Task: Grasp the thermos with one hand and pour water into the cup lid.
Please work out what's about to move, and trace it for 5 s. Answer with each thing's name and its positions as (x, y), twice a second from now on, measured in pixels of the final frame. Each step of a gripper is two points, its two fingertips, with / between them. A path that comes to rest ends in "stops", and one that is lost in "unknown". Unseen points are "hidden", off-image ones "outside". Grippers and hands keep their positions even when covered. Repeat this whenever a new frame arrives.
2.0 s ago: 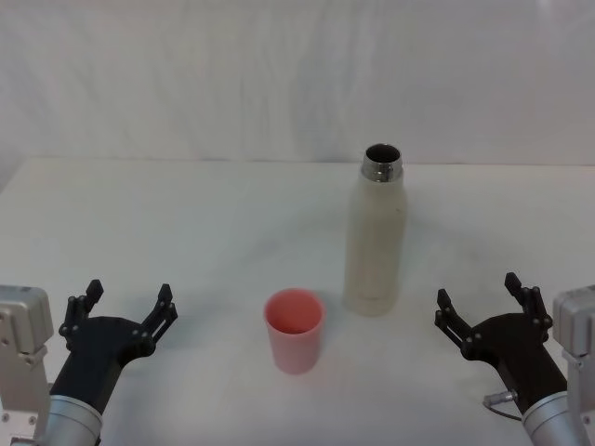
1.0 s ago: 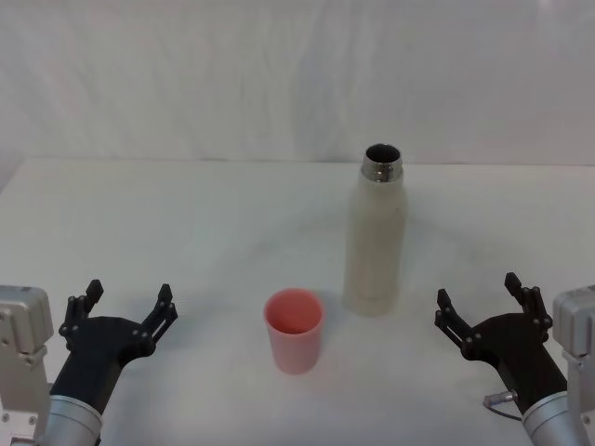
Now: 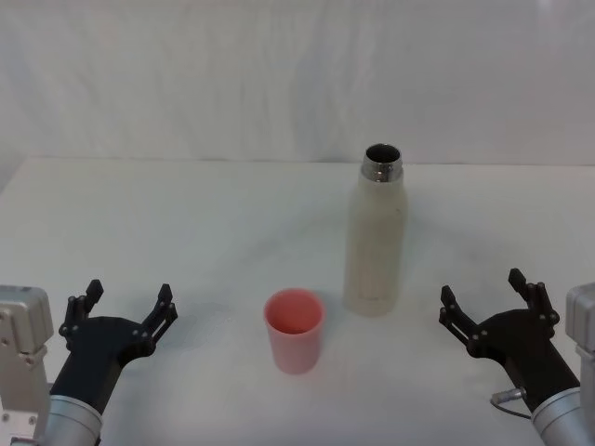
robot's right gripper: (449, 291)/(514, 277) (438, 276)/(499, 258) (413, 270)/(471, 250) (397, 269)/(452, 248) (385, 264)/(440, 243) (379, 257)/(434, 236) (371, 253)/(425, 232) (361, 248)/(414, 228) (360, 244)/(414, 225) (359, 240)/(412, 221) (355, 235)/(408, 218)

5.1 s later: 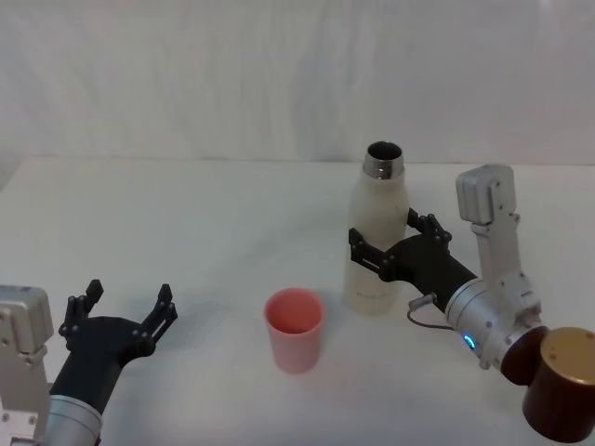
cream thermos with steel neck: (377, 230) (376, 229) (375, 228) (375, 228) (376, 228) (376, 228) (378, 230) (393, 222) (399, 226) (402, 238) (404, 250)
robot's right gripper: (355, 235)/(407, 217) (351, 232)/(403, 214) (348, 228)/(400, 211) (346, 227)/(398, 210) (347, 226)/(397, 210) (347, 226)/(397, 210) (351, 227)/(401, 211) (364, 221)/(416, 199) (373, 231)/(425, 198) (373, 249)/(421, 206) (373, 270)/(411, 218)

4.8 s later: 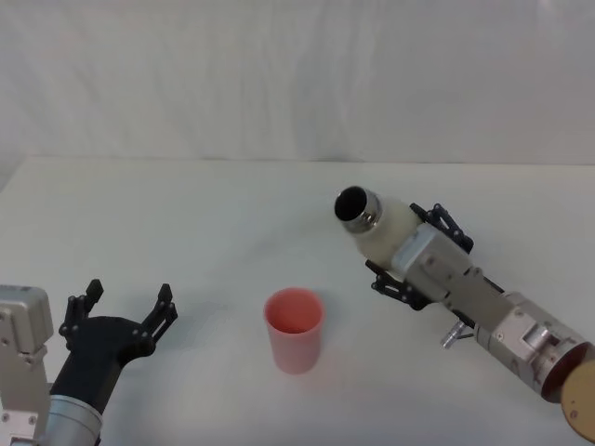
cream thermos with steel neck: (403, 245) (404, 257) (404, 267) (404, 271) (403, 273) (401, 272) (398, 269) (395, 263) (395, 261) stops
robot's right gripper: (371, 263)/(414, 213) (374, 279)/(408, 225) (376, 294)/(400, 239) (378, 299)/(398, 243) (378, 300)/(393, 244) (378, 300)/(390, 245) (375, 298)/(385, 244) (373, 293)/(380, 239) (375, 292)/(379, 238) (376, 290)/(379, 236) (375, 287)/(378, 234)

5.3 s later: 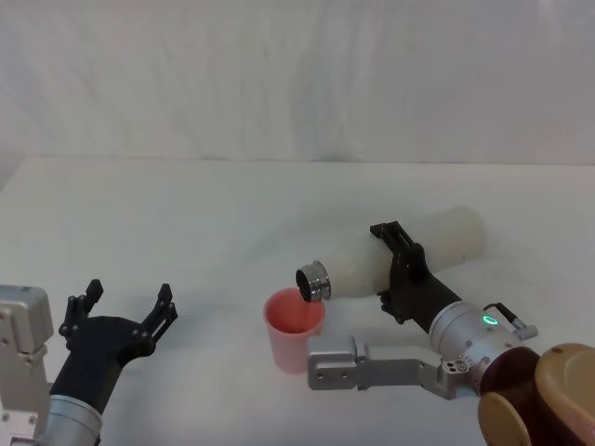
cream thermos with steel neck: (394, 255) (393, 255) (393, 255) (393, 255) (393, 255) (395, 253) (400, 249) (412, 240) (425, 226) (425, 214) (413, 210)
robot's right gripper: (374, 286)/(376, 233) (374, 287)/(376, 233) (374, 286)/(376, 233) (374, 286)/(376, 233) (374, 286)/(375, 233) (374, 287)/(377, 233) (376, 278)/(388, 224) (382, 264)/(409, 210) (400, 237)/(448, 192) (390, 223)/(444, 189) (384, 214)/(438, 191)

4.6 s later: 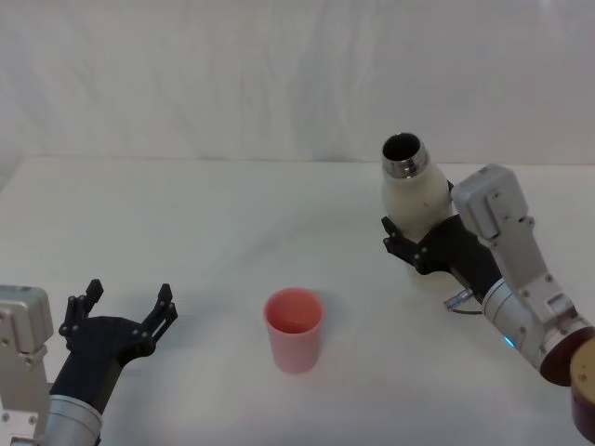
cream thermos with steel neck: (423, 214) (412, 210) (395, 213) (387, 211) (380, 211) (378, 215) (378, 216) (377, 219) stops
robot's right gripper: (389, 222)/(443, 189) (381, 213)/(435, 191) (368, 212)/(420, 195) (358, 209)/(409, 194) (352, 209)/(403, 195) (351, 211)/(401, 197) (352, 213)/(402, 199) (351, 216)/(400, 202) stops

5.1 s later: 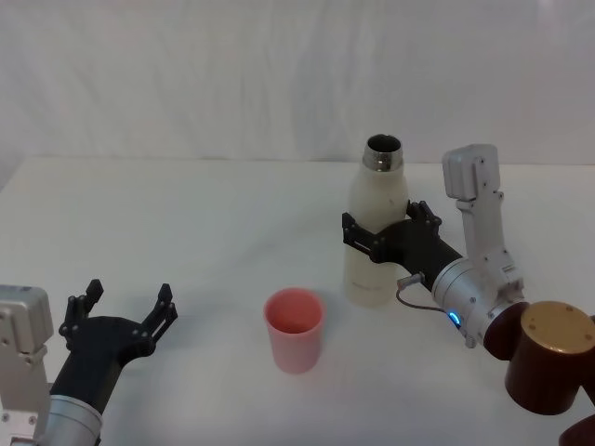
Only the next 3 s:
robot's right gripper: (348, 219)/(400, 204) (351, 221)/(403, 206) (359, 226)/(411, 210) (360, 231)/(413, 214) (369, 238)/(423, 220) (372, 265)/(426, 242) (357, 295)/(407, 269)

